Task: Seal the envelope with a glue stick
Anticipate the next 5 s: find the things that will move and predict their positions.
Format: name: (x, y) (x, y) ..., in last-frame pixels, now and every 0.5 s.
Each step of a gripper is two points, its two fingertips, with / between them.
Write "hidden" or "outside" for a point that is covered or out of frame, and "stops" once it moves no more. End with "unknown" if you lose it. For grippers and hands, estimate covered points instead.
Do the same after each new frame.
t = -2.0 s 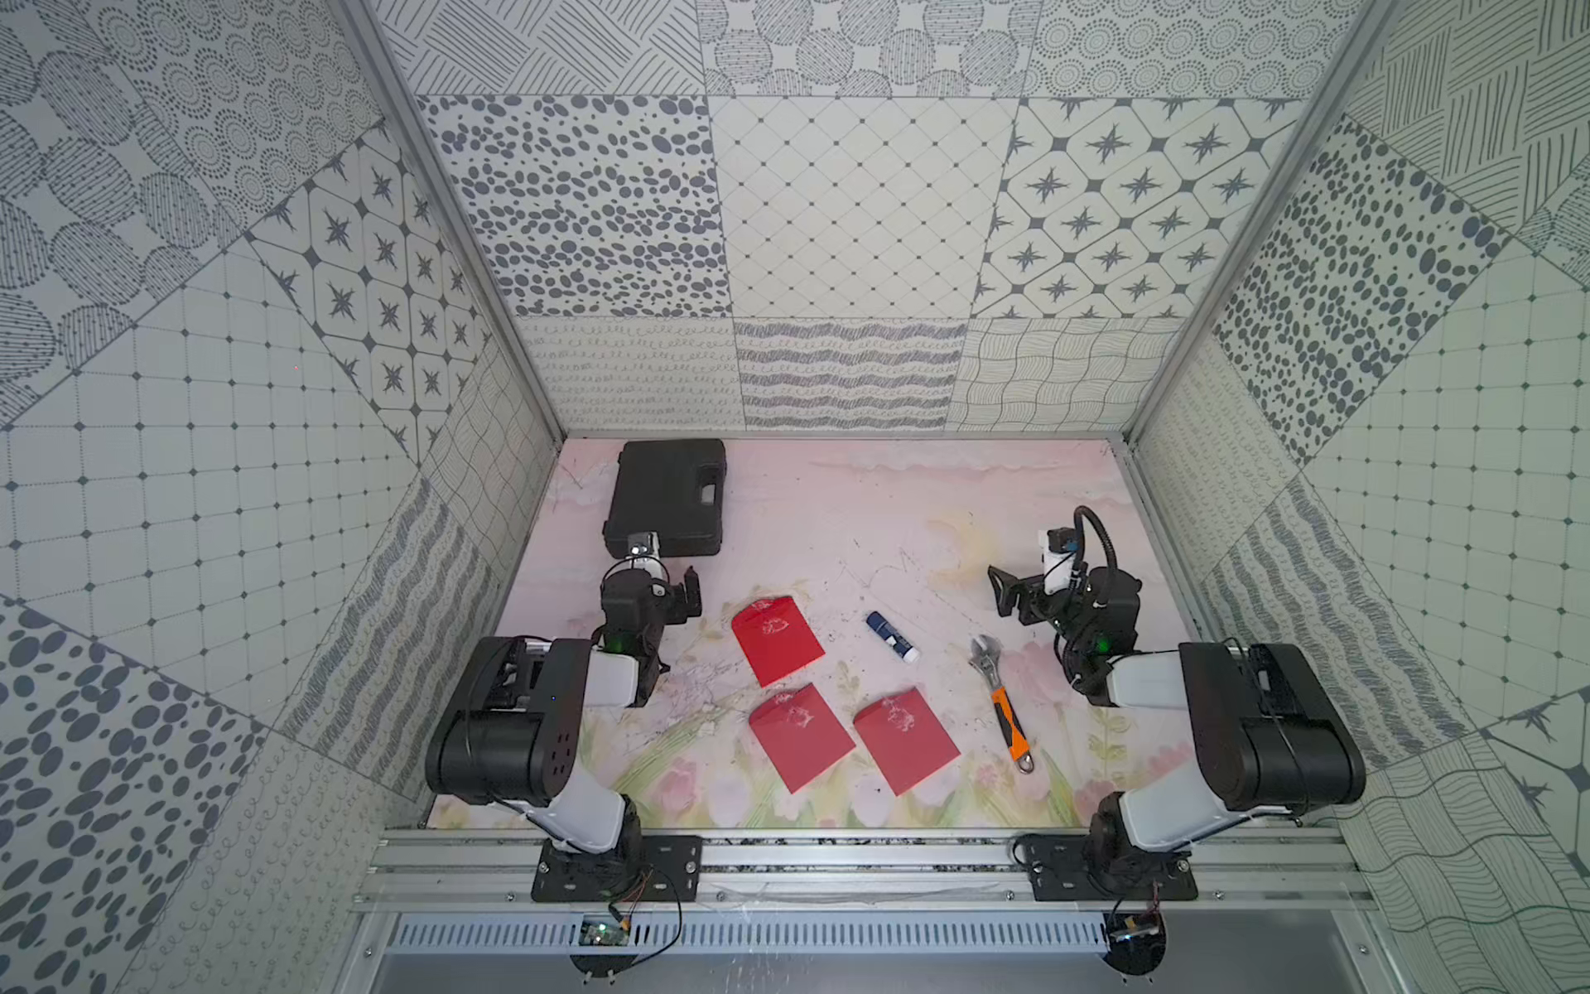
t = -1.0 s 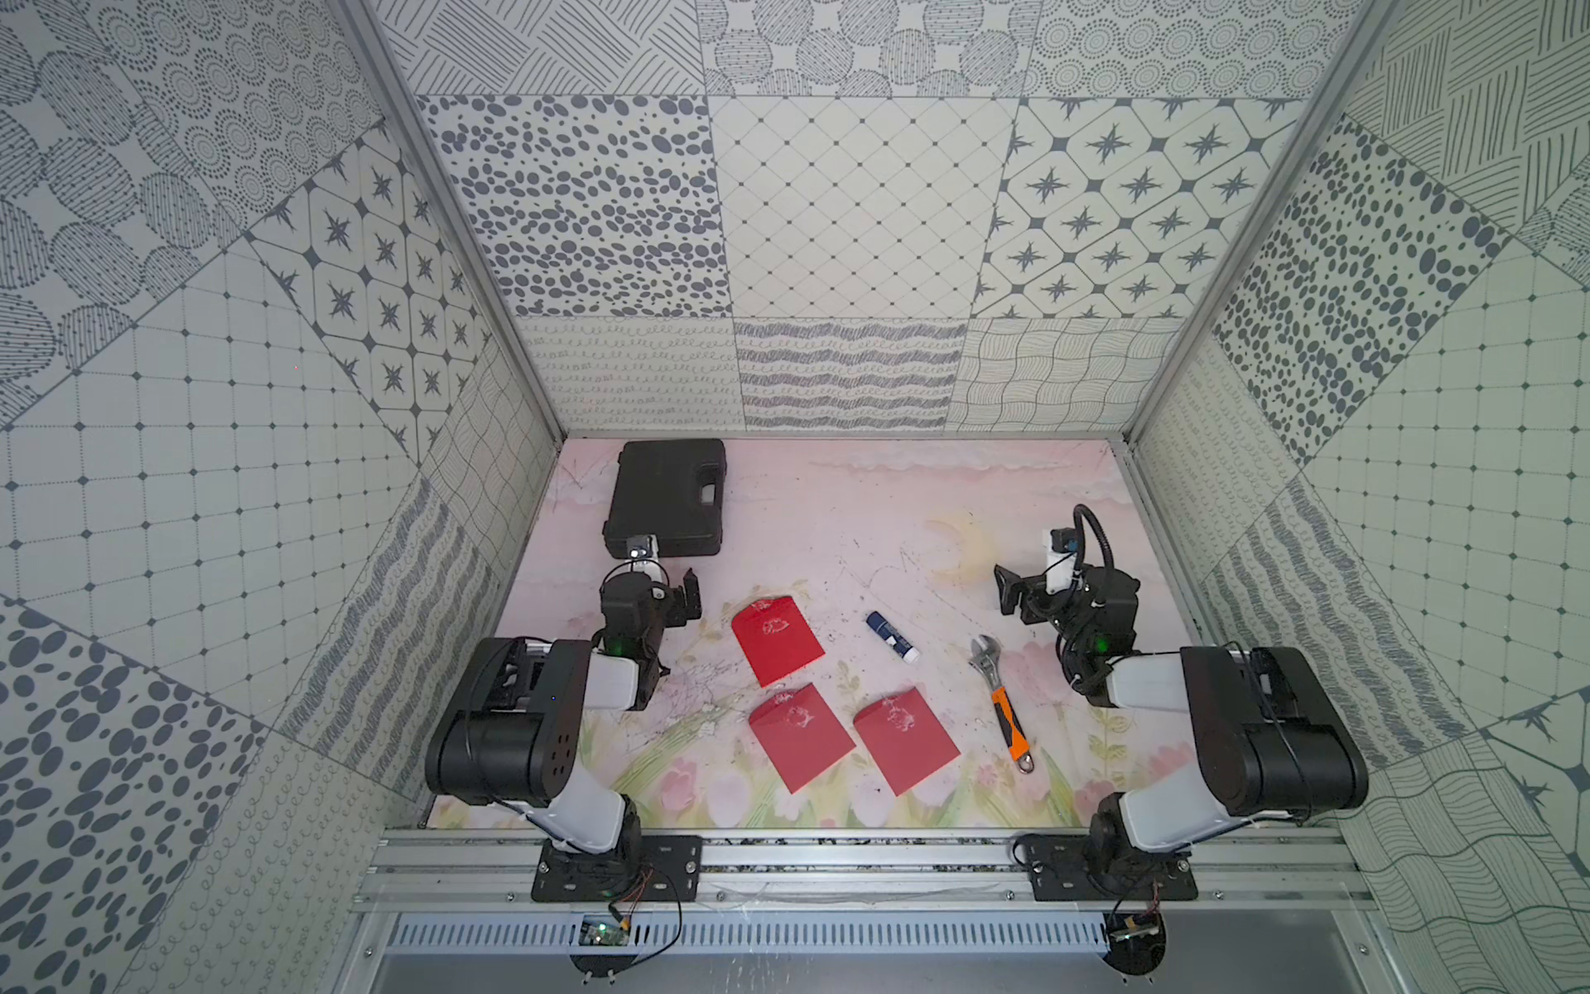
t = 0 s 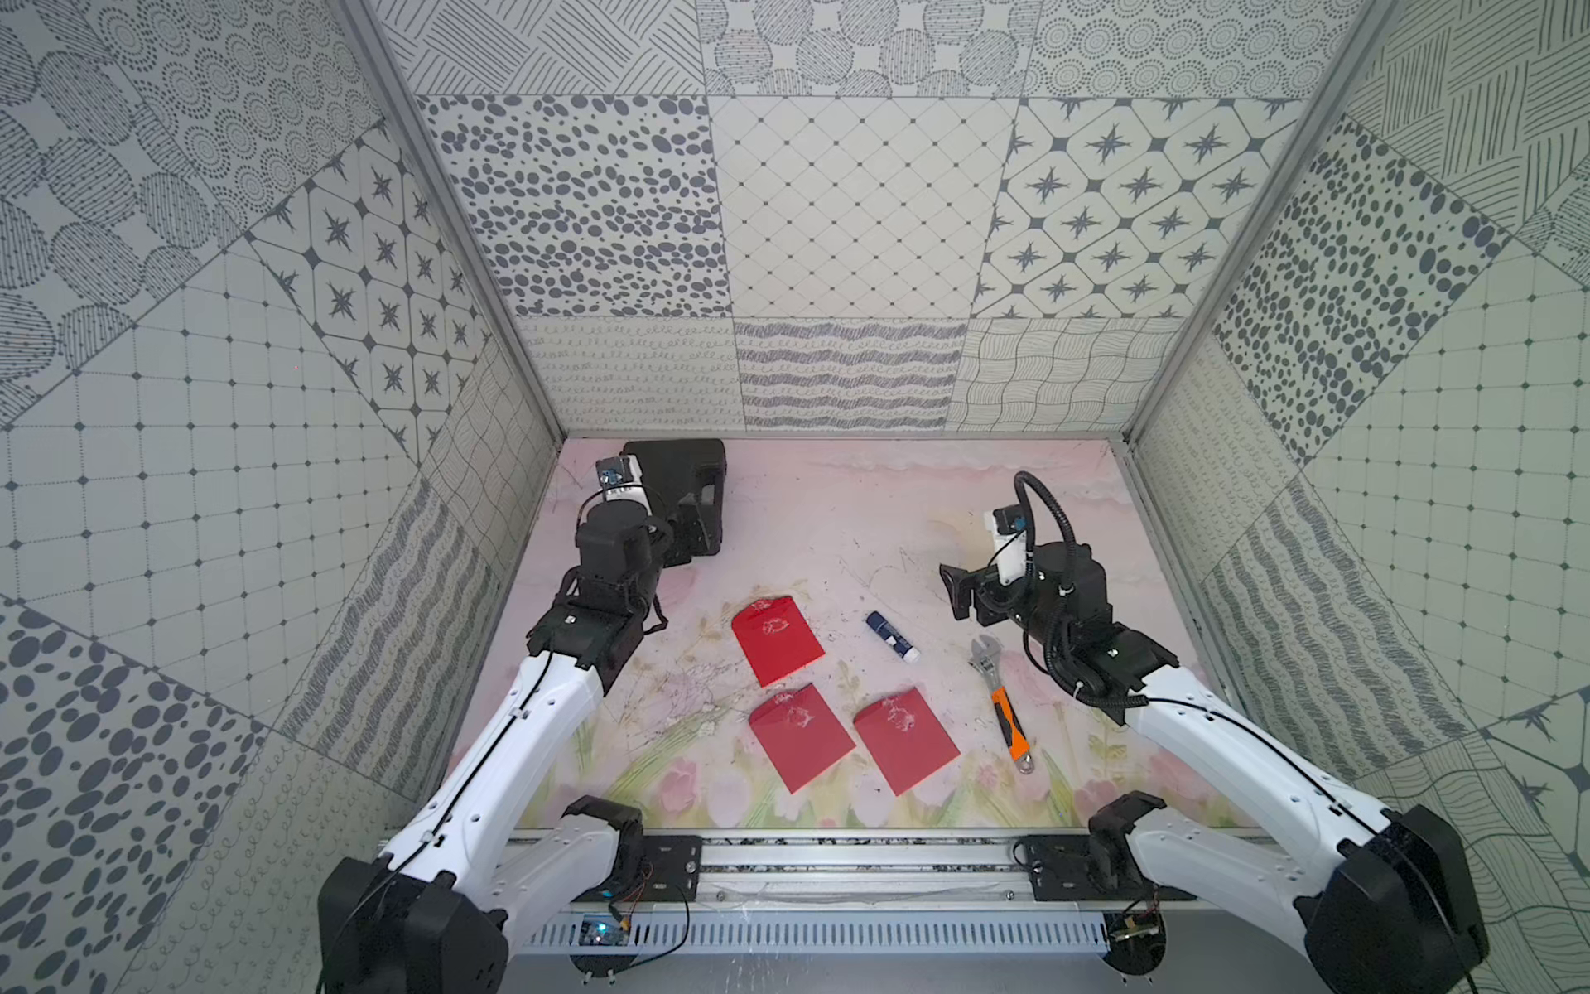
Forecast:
robot's left gripper: (625, 511)/(690, 499) (631, 535)/(697, 529) (634, 551)/(700, 547) (640, 555)/(705, 552) (644, 556)/(708, 553) (649, 557)/(713, 554) (651, 557)/(714, 554) (655, 556)/(715, 552) (719, 542)/(767, 544) (830, 543)/(860, 557) (872, 566)/(896, 582)
robot's right gripper: (941, 569)/(999, 551) (903, 602)/(956, 582) (896, 660)/(944, 639) (900, 645)/(934, 629) (892, 646)/(916, 631) (893, 655)/(913, 641) (897, 658)/(912, 648) (899, 652)/(911, 644) (885, 623)/(894, 611) stops

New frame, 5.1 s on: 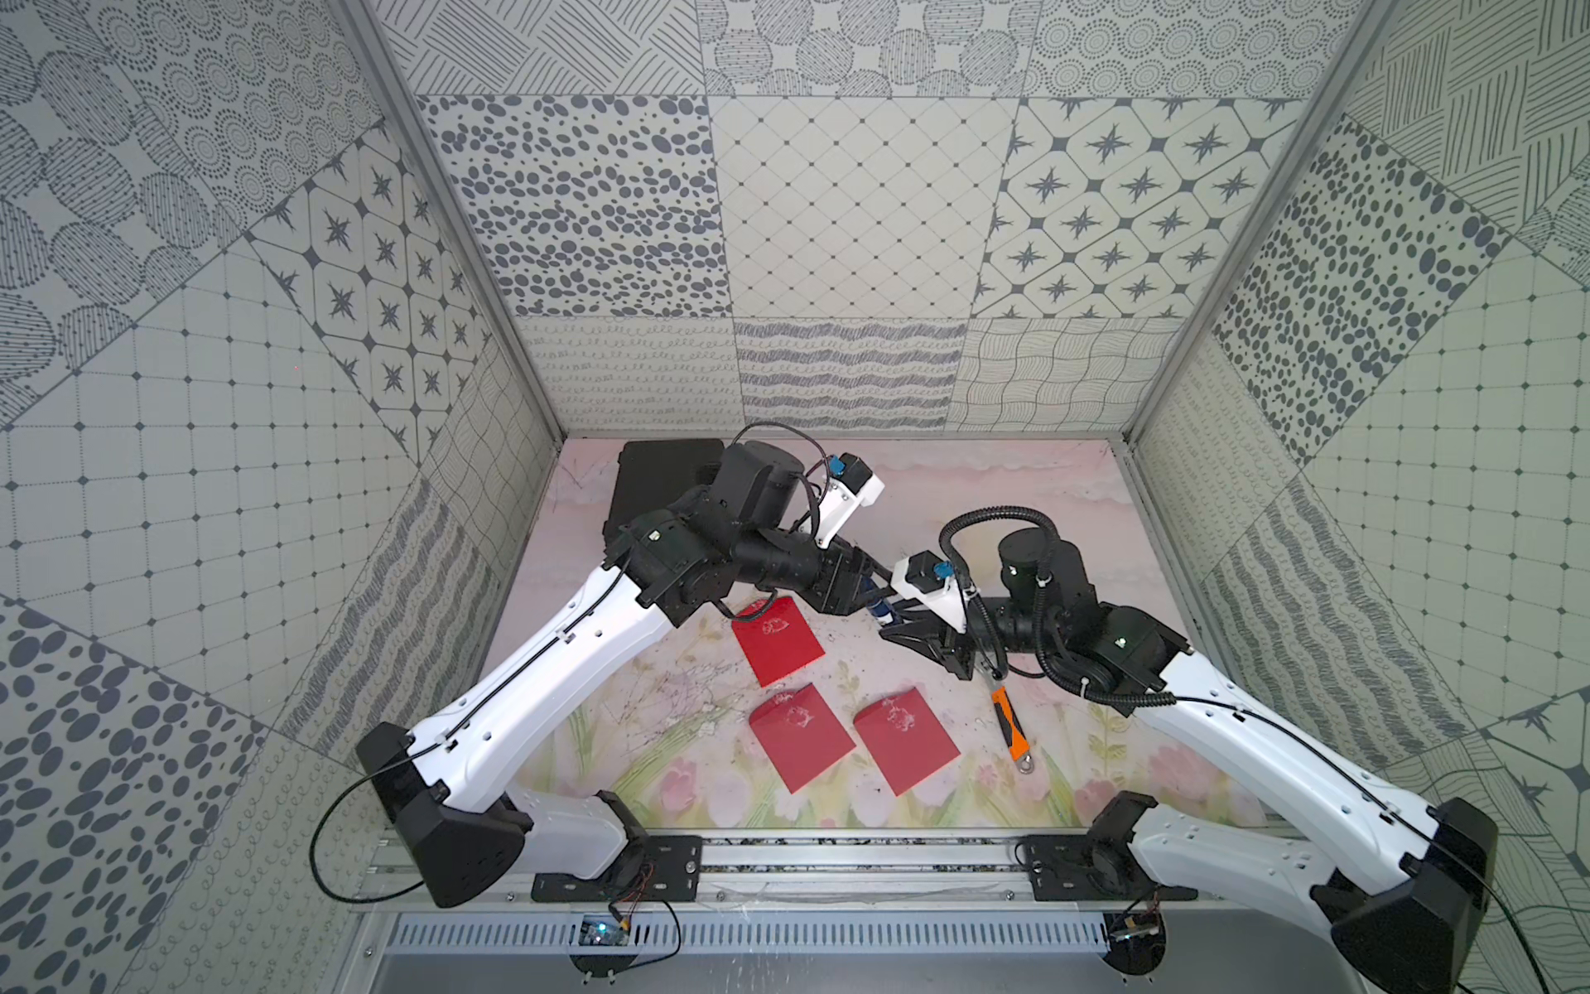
blue and white glue stick: (892, 619) (892, 619) (892, 619) (888, 619) (882, 621) (875, 619) (871, 615) (867, 613) (864, 610) (861, 611) (865, 624)
dark blue glue stick cap: (872, 601) (872, 601) (870, 601) (868, 602) (859, 604) (853, 603) (847, 600) (841, 595) (835, 591) (825, 586) hidden
robot's left gripper: (874, 571)/(898, 586) (869, 583)/(886, 595) (864, 587)/(881, 600) (862, 587)/(874, 596) (851, 589)/(864, 599) (841, 586)/(854, 596) (832, 582)/(844, 591) (824, 580)/(836, 587) (817, 577)/(828, 584) (811, 575)/(822, 580) (807, 546)/(818, 551)

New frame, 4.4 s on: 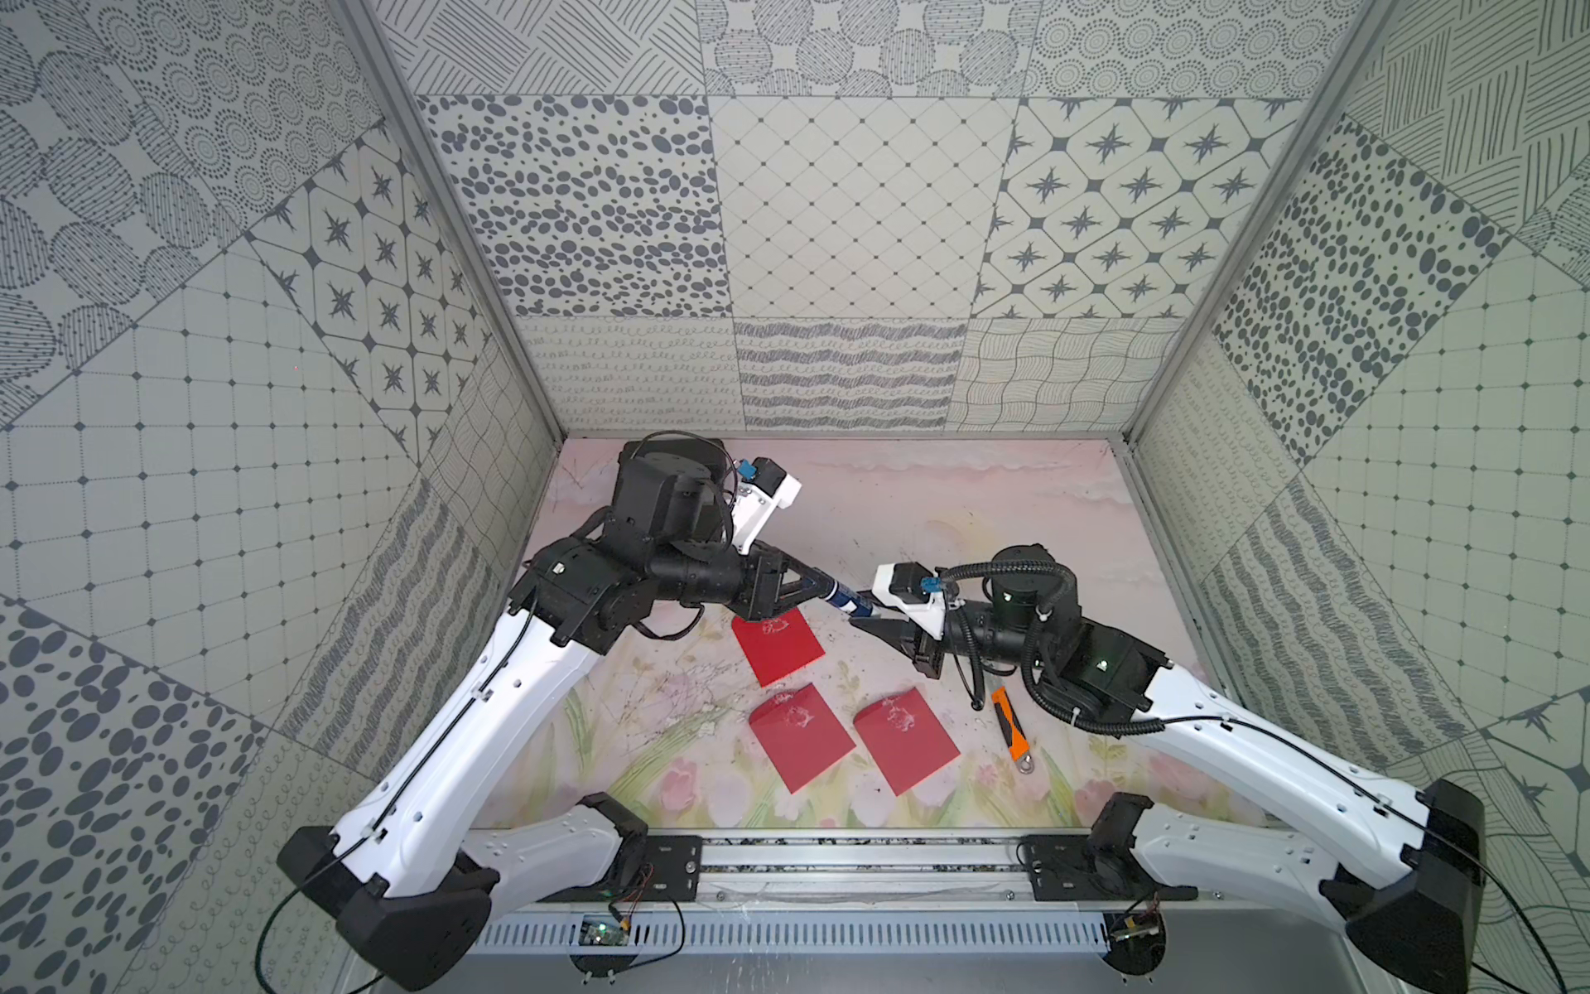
blue and white glue stick: (860, 609) (864, 621) (869, 634) (871, 641) (870, 642) (870, 643) (870, 644) (870, 627) (870, 568) (871, 541) (872, 524)
dark blue glue stick cap: (825, 586) hidden hidden hidden hidden hidden hidden (770, 559) (770, 559) hidden hidden
robot's left gripper: (812, 575)/(823, 580) (808, 552)/(819, 556) (800, 539)/(813, 542) (775, 553)/(790, 556) (770, 562)/(783, 565) (765, 562)/(778, 565) (760, 560)/(785, 565) (758, 535)/(791, 540) (777, 504)/(810, 504) (810, 489)/(830, 499) (866, 496)/(869, 525)
robot's right gripper: (854, 620)/(860, 600) (873, 651)/(879, 633) (880, 661)/(886, 643) (880, 662)/(886, 644) (880, 664)/(886, 647) (881, 666)/(886, 648) (881, 667)/(887, 649) (877, 656)/(885, 639) (866, 595)/(878, 583) (865, 550)/(877, 536) (864, 559)/(871, 542)

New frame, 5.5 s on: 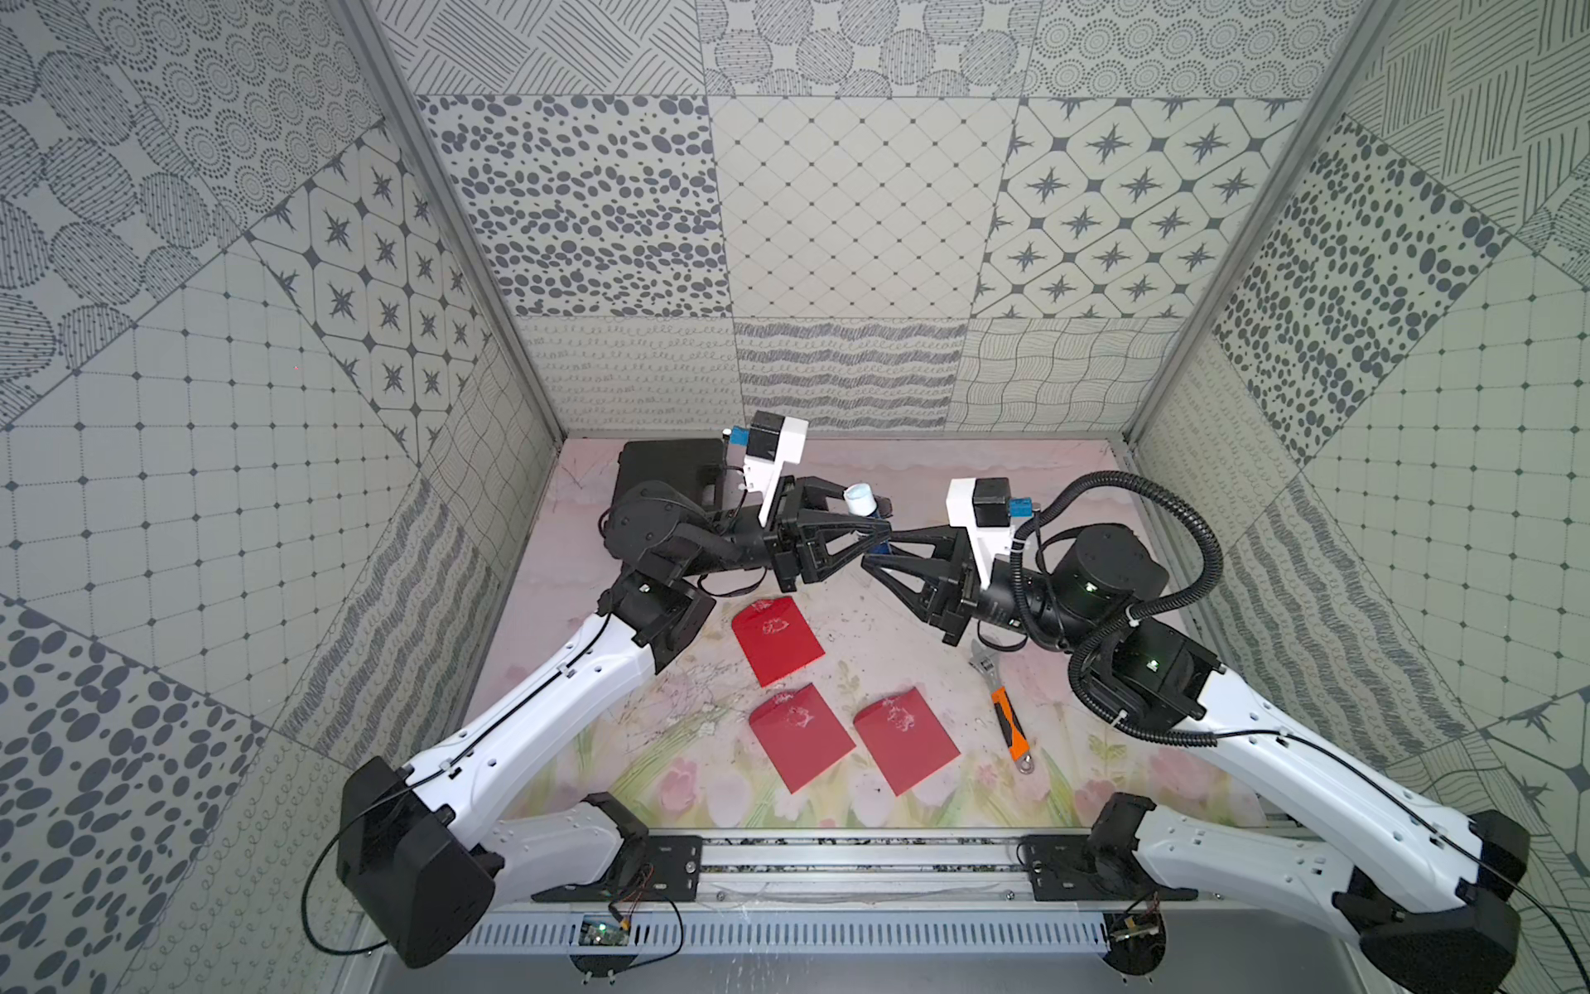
blue and white glue stick: (870, 524) (877, 517) (875, 511) (863, 478) (848, 438) (835, 417) (835, 415) (835, 413) (835, 410) (835, 410) (847, 427)
robot's left gripper: (890, 505)/(890, 527) (891, 505)/(890, 523) (890, 502)/(889, 519) (874, 463)/(873, 478) (856, 414)/(855, 426) (842, 396)/(840, 409) (844, 396)/(842, 408) (843, 392)/(841, 405) (844, 391)/(841, 403) (845, 391)/(842, 403) (856, 404)/(852, 420)
robot's right gripper: (863, 561)/(869, 543) (869, 552)/(875, 533) (871, 548)/(878, 528) (863, 541)/(880, 490) (851, 492)/(867, 444) (858, 471)/(871, 435) (859, 456)/(869, 429) (858, 452)/(866, 432) (858, 452)/(866, 433) (859, 451)/(868, 432) (877, 470)/(873, 458)

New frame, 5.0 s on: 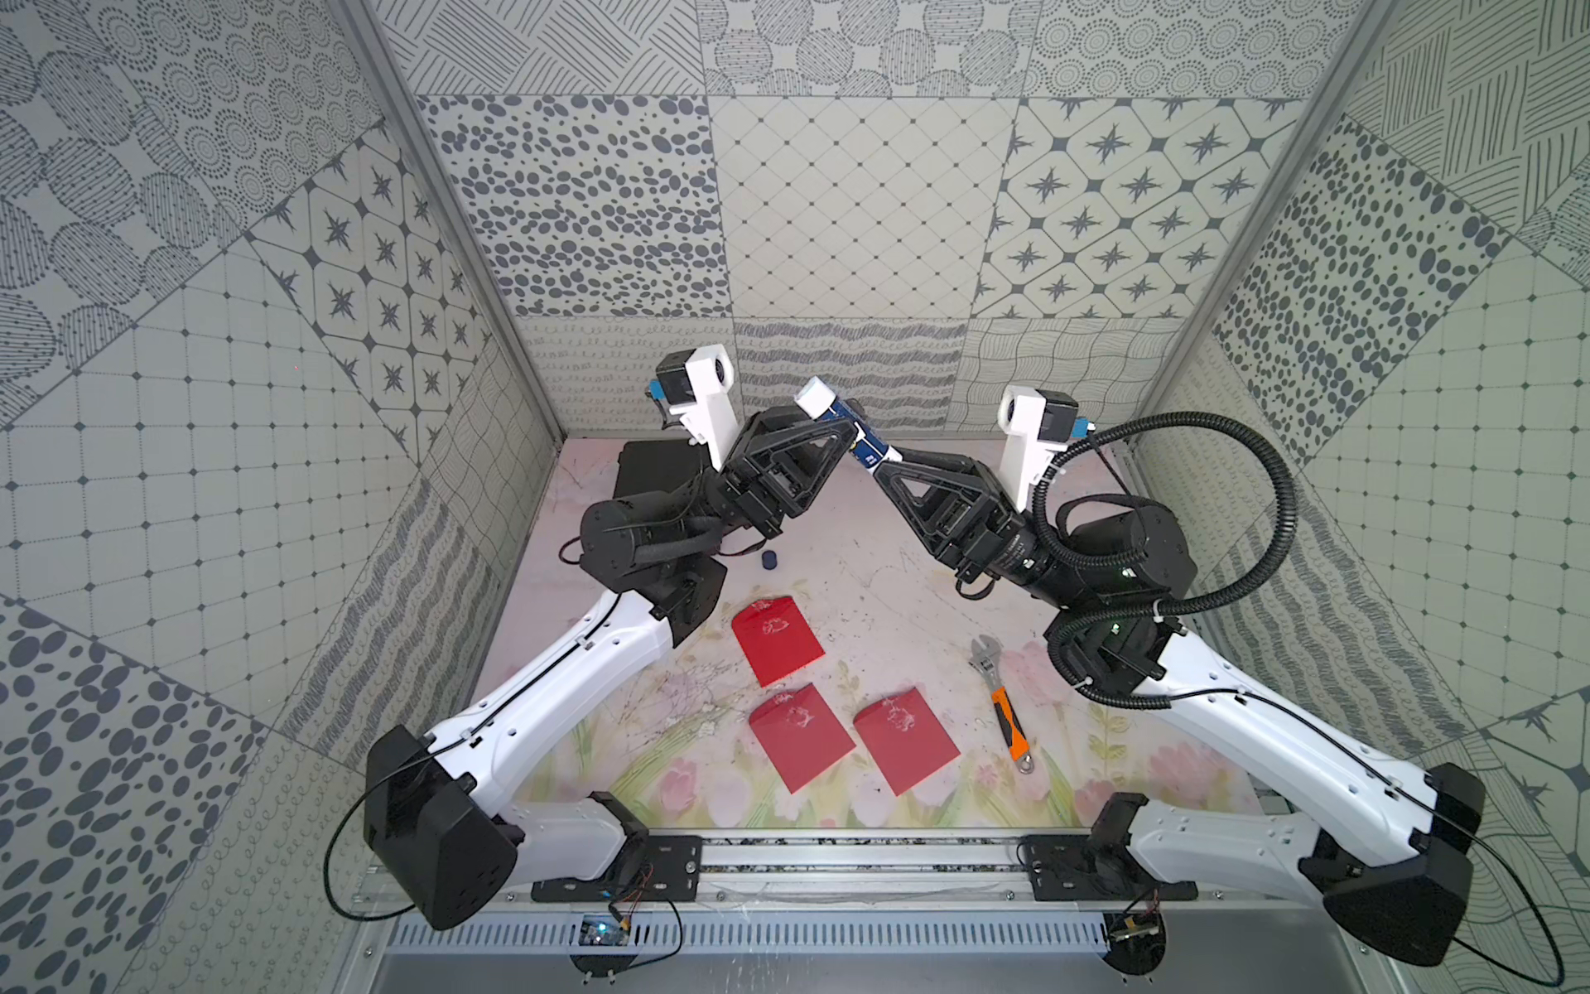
robot's left gripper: (856, 404)/(852, 420) (862, 402)/(857, 420) (845, 394)/(845, 405) (841, 386)/(842, 394) (840, 382)/(841, 388) (841, 381)/(842, 387) (856, 382)/(855, 392) (868, 399)/(863, 418) (855, 398)/(851, 416) (835, 394)/(836, 403) (831, 386)/(832, 394)
robot's right gripper: (877, 470)/(873, 458) (902, 477)/(886, 468) (907, 476)/(928, 435) (865, 466)/(895, 422) (856, 450)/(879, 418) (852, 440)/(869, 419) (869, 450)/(880, 431) (888, 469)/(878, 462) (929, 492)/(926, 455) (852, 479)/(883, 429) (851, 448)/(869, 423)

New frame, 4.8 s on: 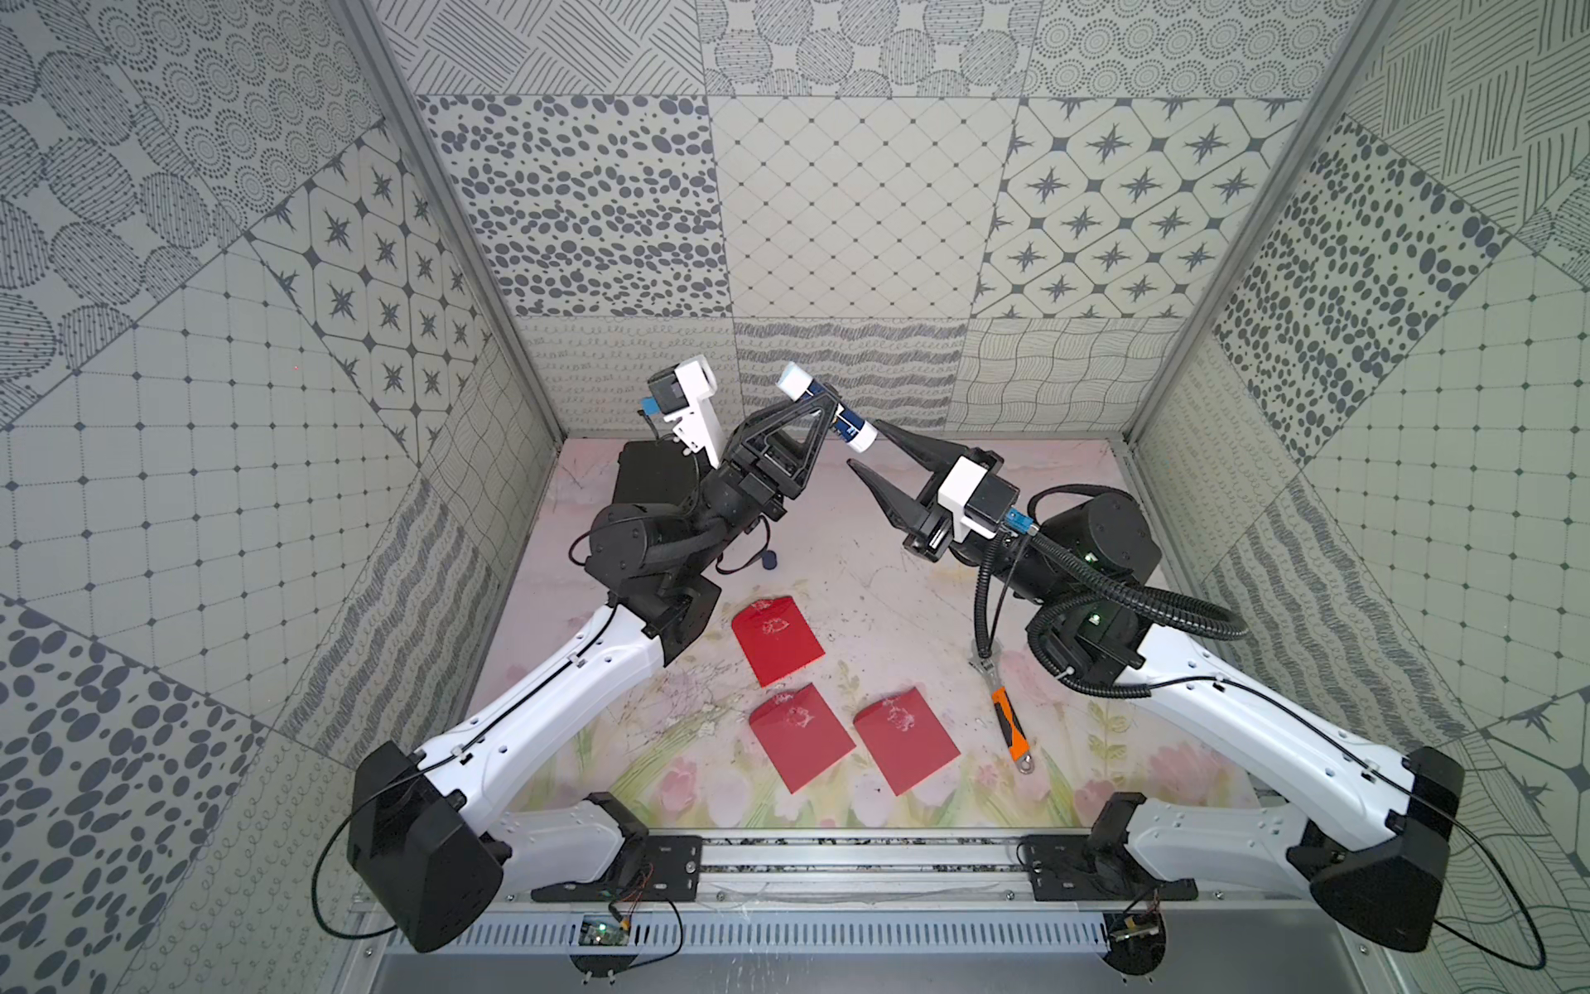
robot's left gripper: (831, 388)/(832, 396) (831, 385)/(832, 392) (831, 384)/(832, 391) (845, 385)/(844, 397) (860, 408)/(853, 432) (843, 405)/(839, 425) (826, 389)/(827, 399) (820, 382)/(822, 390) (819, 382)/(822, 390) (824, 380)/(825, 389) (859, 399)/(854, 419)
robot's right gripper: (849, 460)/(872, 426) (849, 447)/(869, 420) (846, 439)/(862, 417) (863, 449)/(874, 429) (884, 473)/(874, 462) (933, 487)/(932, 444) (840, 473)/(868, 425) (838, 455)/(861, 421) (840, 443)/(859, 415) (845, 439)/(858, 419) (886, 465)/(885, 451)

